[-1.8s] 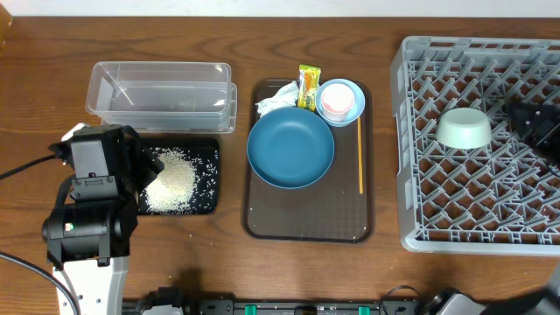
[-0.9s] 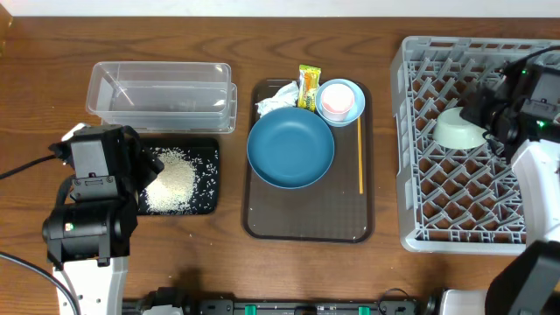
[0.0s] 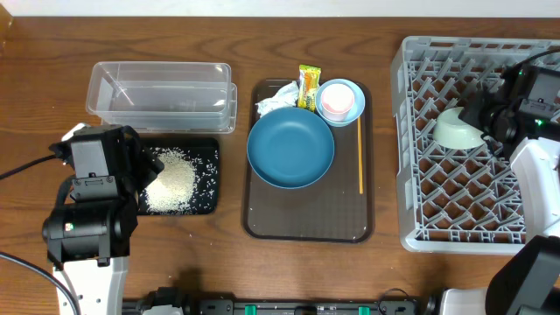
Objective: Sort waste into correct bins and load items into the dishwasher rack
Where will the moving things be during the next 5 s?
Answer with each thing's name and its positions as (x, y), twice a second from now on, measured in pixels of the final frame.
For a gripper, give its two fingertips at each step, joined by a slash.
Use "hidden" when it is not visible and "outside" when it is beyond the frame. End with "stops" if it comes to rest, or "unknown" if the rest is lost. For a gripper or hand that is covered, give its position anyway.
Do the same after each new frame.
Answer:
pale green bowl: (461, 129) (461, 129) (463, 135) stops
dark blue plate: (291, 148) (291, 148) (291, 148) (291, 148) (291, 148) (291, 148) (291, 148) (293, 139) (296, 131) (407, 88) (519, 81)
robot's right gripper: (472, 105)/(472, 105) (466, 118)/(466, 118) (493, 129)/(493, 129) (435, 95)/(469, 107) (306, 155)/(340, 140) (266, 186)/(298, 163) (262, 188)/(279, 173) (266, 185)/(269, 182) (255, 164)/(255, 164) (387, 61)/(387, 61) (521, 62)/(521, 62)

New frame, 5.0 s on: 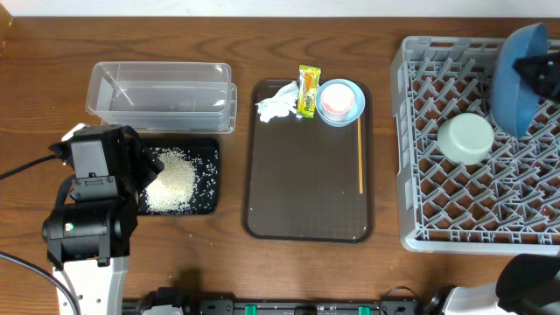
dark blue plate: (519, 81) (529, 77) (537, 80) (544, 91) (551, 101) (554, 113) (555, 118) stops
robot's right gripper: (521, 62)/(521, 62) outside (546, 57)/(546, 57) outside outside outside (520, 44)/(522, 75) (367, 109)/(412, 111) (313, 145)/(356, 132) (301, 146)/(342, 134) (297, 152)/(337, 141)

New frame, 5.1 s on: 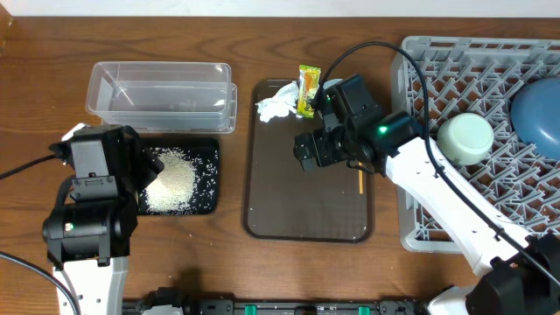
robot's right gripper: (297, 152)/(337, 141) (297, 153)/(336, 142) (300, 154)/(339, 143) (289, 148)/(329, 139) (285, 146)/(325, 137) (281, 145)/(320, 136) (281, 145)/(320, 136) (278, 143)/(317, 134) (278, 143)/(317, 134) (267, 124)/(306, 115) (263, 119)/(301, 109)

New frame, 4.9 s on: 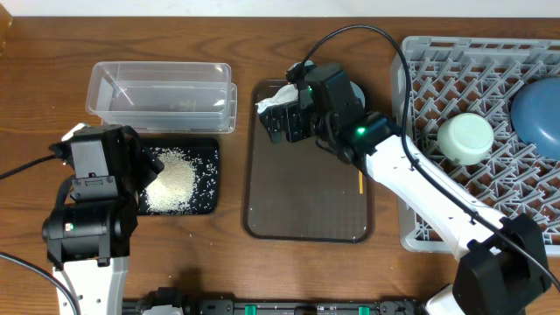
robot's right gripper: (263, 117)/(301, 107) (267, 128)/(306, 119) (268, 128)/(306, 119) (268, 128)/(306, 119) (268, 128)/(307, 118) (265, 130)/(303, 120) (293, 106)/(335, 97) (307, 93)/(333, 87) (309, 99)/(325, 94) (317, 102)/(326, 99) (322, 101)/(322, 101)

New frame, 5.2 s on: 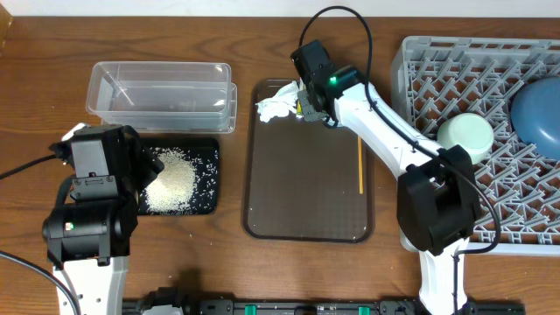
pink cup: hidden (354, 88) (450, 78) (467, 72) (452, 64) (432, 61) (438, 61) (448, 69) (448, 76) (449, 84) (449, 84)
robot's right gripper: (324, 102)/(324, 102) (347, 77)/(347, 77) (457, 67)/(457, 67) (478, 62)/(478, 62) (458, 56)/(458, 56) (441, 60)/(441, 60) (452, 68)/(453, 68) (463, 78)/(463, 81) (494, 78)/(501, 87) (408, 71)/(423, 78) (306, 114)/(337, 108)

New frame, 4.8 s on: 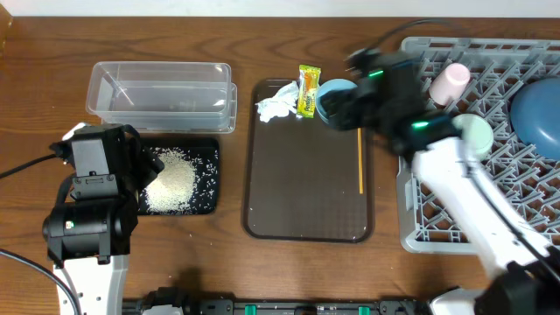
light blue bowl: (339, 102) (339, 102) hidden hidden (387, 102) (475, 135) (501, 157) (494, 157) (499, 162) (514, 175) (521, 189)
robot's right gripper: (315, 105)/(345, 101) (308, 104)/(331, 97) (314, 117)/(327, 113) (323, 115)/(323, 115) (356, 89)/(356, 89) (485, 117)/(485, 117) (496, 139)/(496, 139) (497, 139)/(497, 139) (509, 151)/(509, 151) (520, 162)/(519, 164) (522, 179)/(521, 194)

